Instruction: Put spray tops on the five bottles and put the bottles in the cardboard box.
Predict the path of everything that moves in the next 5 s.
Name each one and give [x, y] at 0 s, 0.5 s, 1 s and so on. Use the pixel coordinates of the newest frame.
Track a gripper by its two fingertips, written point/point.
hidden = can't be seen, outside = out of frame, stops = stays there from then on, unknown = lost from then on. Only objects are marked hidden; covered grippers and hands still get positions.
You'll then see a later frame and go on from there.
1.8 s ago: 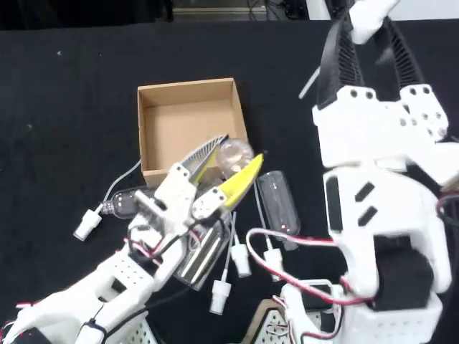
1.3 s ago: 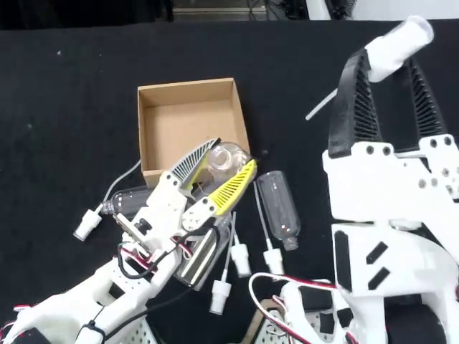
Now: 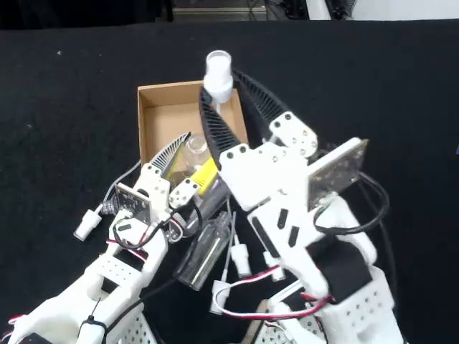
clear plastic bottle: [199, 155] [199, 155] [199, 155] [199, 155] [199, 155] [199, 155] [198, 156] [192, 150] [124, 134] [43, 125] [31, 133]
white spray top: [218, 85] [197, 93] [192, 102] [194, 110] [194, 138] [191, 142] [192, 141] [193, 124] [120, 105] [26, 95] [13, 105]
left gripper: [190, 133]/[222, 145] [189, 133]/[222, 145] [189, 133]/[223, 145] [189, 133]/[223, 144] [188, 134]/[223, 143] [186, 135]/[222, 146] [187, 135]/[222, 146] [186, 123]/[218, 134] [110, 107]/[149, 108] [17, 103]/[54, 91] [5, 113]/[38, 102]
right gripper: [203, 88]/[234, 70] [180, 97]/[210, 78] [177, 105]/[204, 87] [180, 114]/[204, 97] [178, 131]/[215, 103] [230, 110]/[270, 90] [281, 129]/[293, 127] [278, 141]/[289, 140] [287, 139]/[297, 139] stops

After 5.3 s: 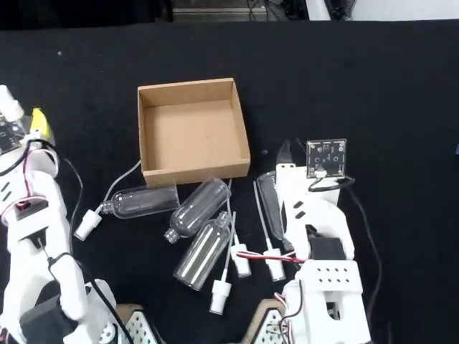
clear plastic bottle: [29, 137] [32, 136] [53, 123] [112, 100] [155, 88] [158, 91] [159, 96] [157, 98] stops
white spray top: [12, 110] [15, 109] [40, 95] [106, 69] [152, 56] [155, 61] [155, 67] [153, 70] [151, 73] stops
left gripper: [4, 116]/[37, 108] [7, 117]/[41, 111] [33, 105]/[67, 103] [97, 80]/[131, 81] [141, 64]/[175, 65] [144, 67]/[177, 67] [144, 74]/[177, 73] [143, 75]/[175, 74] [141, 77]/[172, 76] stops

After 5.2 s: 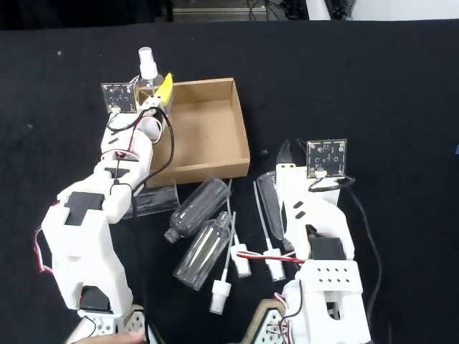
white spray top: [149, 71] [148, 72] [150, 72] [151, 76] [151, 78] [151, 81] stops
left gripper: [139, 75]/[170, 73] [138, 76]/[169, 74] [138, 75]/[170, 75] [139, 76]/[181, 77] [138, 78]/[179, 79] [136, 86]/[178, 87] [134, 105]/[178, 108] [133, 120]/[174, 125] [133, 124]/[166, 128] [135, 126]/[159, 131] [145, 125]/[160, 129]

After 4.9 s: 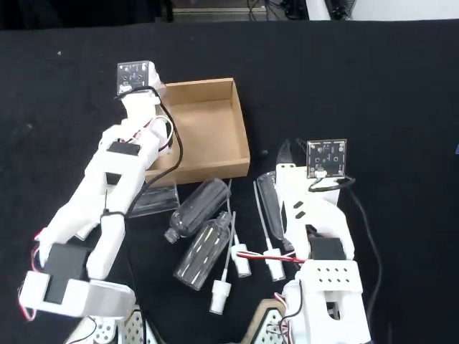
left gripper: [144, 125]/[159, 129] [149, 125]/[161, 128] [147, 125]/[159, 128] [145, 124]/[156, 127] [142, 123]/[153, 126] [139, 122]/[151, 126] [131, 131]/[143, 135] [83, 168]/[112, 176] [120, 191]/[143, 230] [130, 190]/[150, 231] [135, 190]/[149, 230]

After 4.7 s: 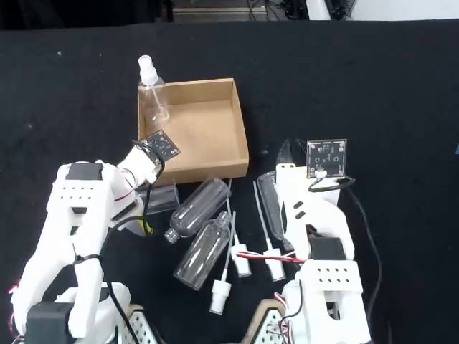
clear plastic bottle: [141, 201] [142, 201] [147, 204] [151, 208] [146, 220] [102, 213] [60, 200] [42, 168] [52, 181] stops
clear plastic bottle: [204, 252] [204, 252] [205, 253] [206, 253] [212, 258] stops
left gripper: [133, 190]/[152, 231] [136, 191]/[148, 230] [138, 193]/[156, 231] [139, 199]/[149, 226] [131, 210]/[142, 243] [85, 207]/[102, 236] [44, 200]/[73, 211] [27, 171]/[61, 167] [38, 182]/[73, 178] stops
right gripper: [288, 139]/[298, 139] [288, 139]/[298, 139] [288, 139]/[298, 139] [288, 139]/[298, 139] [288, 139]/[298, 139] [281, 143]/[292, 142] [274, 134]/[286, 133] [242, 140]/[255, 137] [242, 156]/[254, 153] [244, 161]/[256, 158] [243, 161]/[255, 159]

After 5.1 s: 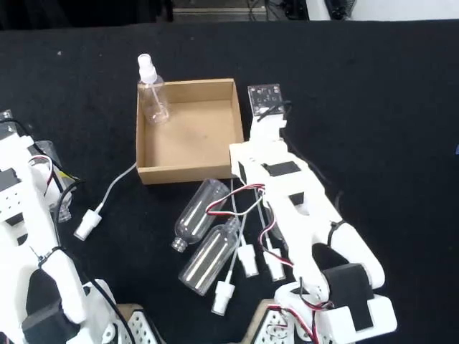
clear plastic bottle: [52, 181] [52, 181] [52, 181] [52, 181] [52, 181] [52, 185] [52, 209] [52, 233] [53, 248] [56, 252] [54, 245]
white spray top: [99, 208] [98, 208] [99, 208] [99, 208] [99, 208] [100, 208] [103, 210] [106, 213] [110, 214] stops
left gripper: [38, 182]/[73, 178] [38, 182]/[73, 178] [38, 182]/[73, 178] [38, 182]/[73, 178] [38, 182]/[73, 178] [38, 186]/[72, 184] [38, 207]/[69, 216] [37, 228]/[65, 247] [28, 233]/[57, 259] [12, 236]/[41, 262] [1, 238]/[19, 259]

